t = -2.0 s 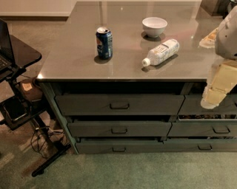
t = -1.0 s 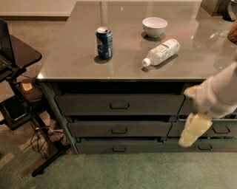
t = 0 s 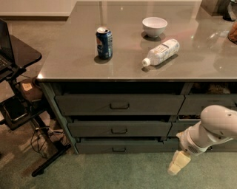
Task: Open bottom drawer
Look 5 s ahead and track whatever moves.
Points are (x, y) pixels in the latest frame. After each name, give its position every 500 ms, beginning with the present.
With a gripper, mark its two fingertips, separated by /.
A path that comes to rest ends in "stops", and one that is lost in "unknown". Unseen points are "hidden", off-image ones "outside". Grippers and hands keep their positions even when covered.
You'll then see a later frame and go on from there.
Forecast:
robot gripper: (177, 135)/(171, 173) (175, 142)/(169, 177) (172, 144)/(166, 179) (158, 152)/(150, 187) (151, 150)/(140, 181) (150, 143)/(136, 172) (150, 142)/(136, 169) (149, 138)/(135, 164) (149, 138)/(134, 163) (147, 139)/(132, 161) (147, 140)/(131, 158)

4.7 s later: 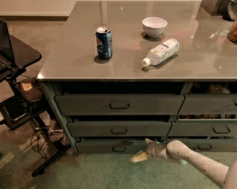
robot gripper: (146, 139)/(131, 160) (147, 140)/(131, 157) (149, 139)/(131, 155) (144, 138)/(127, 157) (142, 136)/(125, 154) (141, 136)/(125, 155) (140, 136)/(123, 153) (139, 136)/(123, 153) (137, 136)/(123, 153) (134, 137)/(124, 153) (132, 139)/(124, 154)

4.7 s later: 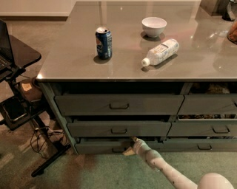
robot gripper: (133, 138)/(124, 154) (132, 140)/(123, 154) (132, 141)/(125, 153) (134, 142)/(127, 152) (135, 143)/(130, 150) (135, 144)/(131, 150) (140, 148)/(137, 151) (148, 159)/(146, 161) (151, 170)/(149, 172) (149, 169)/(146, 175) (144, 160)/(139, 177)

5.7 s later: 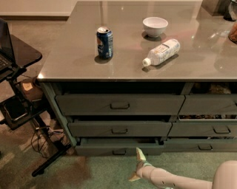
robot gripper: (137, 148)/(129, 180) (136, 142)/(127, 172) (141, 136)/(130, 161) (139, 136)/(128, 161) (136, 137)/(126, 160) (134, 137)/(127, 156) (134, 137)/(127, 155) (133, 138)/(127, 156) (132, 140)/(127, 157) (132, 143)/(127, 159) (132, 146)/(127, 161)

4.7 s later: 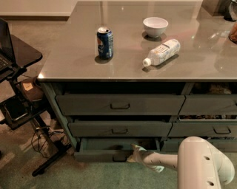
dark gray drawer with black handle: (119, 151) (119, 152) (119, 153) (119, 153) (119, 154) (119, 154) (119, 155) (119, 156) (119, 157) stops
robot gripper: (132, 144)/(127, 160) (132, 146)/(127, 162) (132, 148)/(127, 164) (132, 150)/(127, 165) (131, 151)/(127, 167) (131, 152)/(127, 167) (131, 154)/(128, 169) (131, 157)/(127, 171) (131, 159)/(128, 173) (133, 161)/(129, 174) (133, 162)/(129, 176)

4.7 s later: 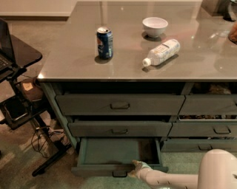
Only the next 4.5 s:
dark gray drawer with black handle: (120, 158) (120, 159) (120, 159) (119, 161) (119, 162) (120, 163) stops
robot gripper: (133, 161)/(129, 175) (133, 163)/(129, 176) (133, 164)/(129, 178) (133, 167)/(128, 181) (133, 170)/(128, 183) (134, 172)/(129, 185) (134, 175)/(129, 188) (134, 177)/(130, 188) (134, 177)/(130, 188) (137, 173)/(130, 188)

